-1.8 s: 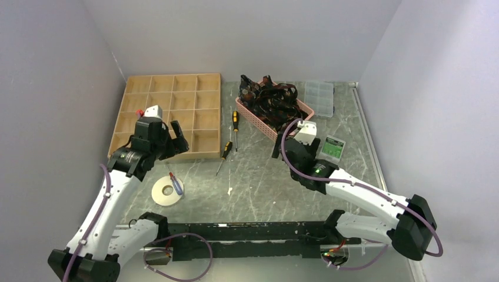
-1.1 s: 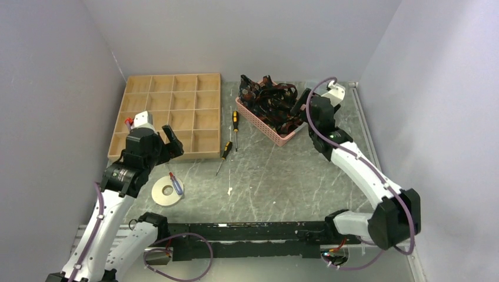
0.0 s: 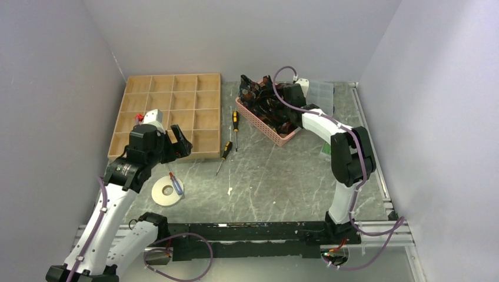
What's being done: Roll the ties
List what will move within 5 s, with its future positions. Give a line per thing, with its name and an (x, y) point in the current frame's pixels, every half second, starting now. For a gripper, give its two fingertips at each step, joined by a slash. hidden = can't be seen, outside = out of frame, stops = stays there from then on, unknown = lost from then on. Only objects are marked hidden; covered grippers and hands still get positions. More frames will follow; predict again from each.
dark floral tie: (278, 104) (288, 87) (301, 99) (308, 93) (299, 96) (294, 106) (249, 81) (254, 94) (260, 107) (268, 118) (254, 146)
robot's left gripper: (170, 151)/(191, 145) (168, 150)/(189, 144) (190, 123)/(206, 124) (257, 121)/(263, 140) (288, 118)/(295, 136) (291, 76)/(292, 76) (242, 10)/(242, 10) (283, 18)/(283, 19) (265, 18)/(265, 18) (287, 53)/(287, 53) (257, 90)/(259, 94)
robot's right gripper: (291, 112)/(292, 112) (301, 62)/(301, 62) (312, 81)/(312, 81) (325, 65)/(325, 64) (305, 74)/(305, 74) (333, 106)/(344, 98) (324, 116)/(343, 109) (272, 137)/(290, 132) (283, 137)/(298, 127) (279, 119)/(294, 105) (278, 96)/(279, 96)

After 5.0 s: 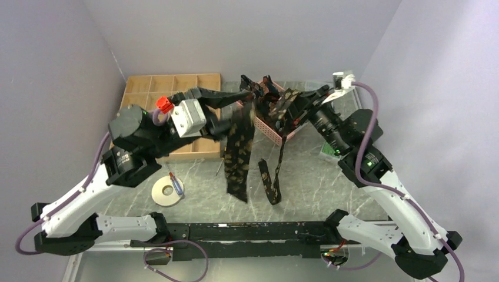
dark floral tie: (253, 146) (296, 144) (294, 149) (290, 146) (293, 143) (294, 144) (294, 147) stops
robot's left gripper: (251, 92)/(258, 108) (218, 124)/(238, 145) (287, 98)/(293, 134) (281, 120)/(284, 153) (277, 112)/(283, 145) (285, 113)/(291, 127) (279, 115)/(288, 138) (273, 119)/(283, 147) (279, 127)/(284, 151) (281, 132)/(282, 155) (285, 148)/(284, 155)
robot's right gripper: (281, 91)/(282, 91) (304, 73)/(305, 72) (273, 94)/(273, 93) (268, 96)/(268, 95) (269, 91)/(269, 90) (271, 96)/(271, 96) (276, 102)/(276, 102) (277, 104)/(276, 104) (281, 107)/(280, 106) (283, 107)/(282, 106) (278, 104)/(278, 103)

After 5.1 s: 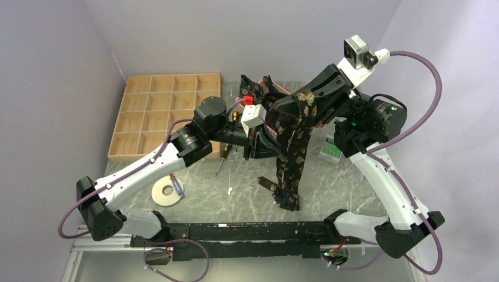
dark floral tie: (293, 150) (276, 177) (232, 162) (221, 133) (189, 102) (189, 92) (201, 126) (221, 147) (223, 158) (221, 164) (218, 166)
robot's left gripper: (285, 153)/(285, 155) (256, 124)/(256, 124) (187, 77)/(187, 77) (164, 24)/(164, 24) outside outside (154, 41)/(154, 41) (165, 85)/(165, 85) (144, 91)/(145, 91) (149, 93)/(150, 93) (149, 98)/(149, 98)
robot's right gripper: (276, 104)/(276, 103) (267, 125)/(268, 104) (273, 146)/(290, 144) (261, 189)/(281, 181) (255, 194)/(276, 181) (266, 185)/(266, 185) (284, 157)/(285, 156) (263, 165)/(263, 164) (259, 157)/(277, 157) (269, 170)/(291, 169) (276, 178)/(298, 183)

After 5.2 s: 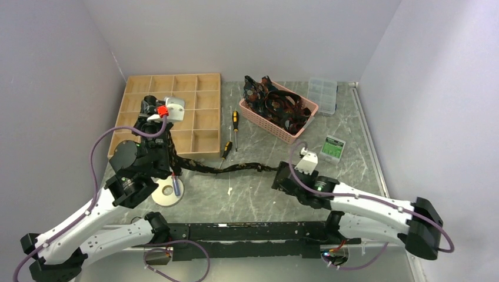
dark floral tie: (218, 167) (220, 167) (215, 164) (215, 161) (206, 170) (228, 194) (239, 196) stops
robot's left gripper: (146, 100)/(147, 100) (149, 102)/(149, 102) (145, 96)/(146, 96) (165, 94)/(165, 95) (121, 78)/(121, 78) (178, 123)/(178, 123) (159, 132)/(159, 132) (148, 133)/(148, 133) (150, 117)/(150, 117) (153, 116)/(153, 116) (161, 124)/(161, 124)
robot's right gripper: (276, 179)/(298, 185) (284, 182)/(303, 190) (283, 169)/(284, 169) (269, 190)/(269, 190) (282, 172)/(283, 172) (287, 167)/(287, 167) (293, 159)/(310, 157) (277, 135)/(300, 134) (229, 162)/(246, 154) (184, 155)/(202, 141) (171, 142)/(191, 126)

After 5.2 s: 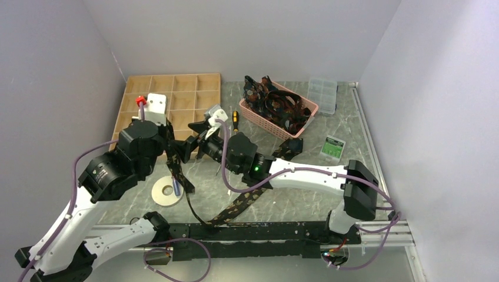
dark floral tie: (237, 195) (237, 195) (237, 193) (241, 189) (244, 187) (244, 187) (243, 187) (239, 187) (235, 186) (240, 187) (247, 189)
robot's left gripper: (161, 124)/(161, 124) (167, 127)/(167, 127) (162, 132)/(181, 135) (173, 155)/(194, 148) (188, 177)/(195, 161) (186, 171)/(186, 154) (197, 165)/(198, 151) (193, 154)/(193, 154) (143, 130)/(143, 130) (208, 100)/(208, 100) (244, 142)/(244, 142)
robot's right gripper: (169, 142)/(187, 126) (176, 143)/(180, 140) (195, 139)/(196, 139) (218, 131)/(219, 131) (231, 139)/(231, 139) (231, 143)/(232, 143) (231, 145)/(231, 145) (231, 146)/(231, 146) (209, 178)/(224, 162) (264, 152)/(285, 149) (304, 151)/(324, 160)

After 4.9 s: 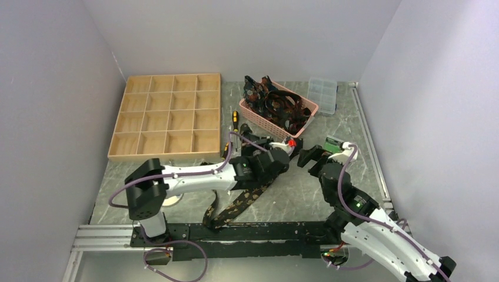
robot's left gripper: (246, 133)/(246, 133) (233, 178)/(233, 178) (251, 166)/(252, 167) (268, 163)/(271, 166) (258, 171)/(270, 185) (211, 163)/(229, 166) (189, 163)/(209, 163) (184, 167)/(202, 168) (192, 162)/(213, 166) (239, 150)/(253, 160) (257, 151)/(264, 160)
robot's right gripper: (302, 150)/(322, 158) (306, 154)/(326, 163) (304, 154)/(325, 162) (308, 150)/(329, 158) (310, 151)/(331, 158) (271, 162)/(292, 158) (246, 164)/(260, 149) (249, 165)/(256, 155) (258, 142)/(258, 142) (267, 150)/(267, 151) (269, 147)/(269, 147)

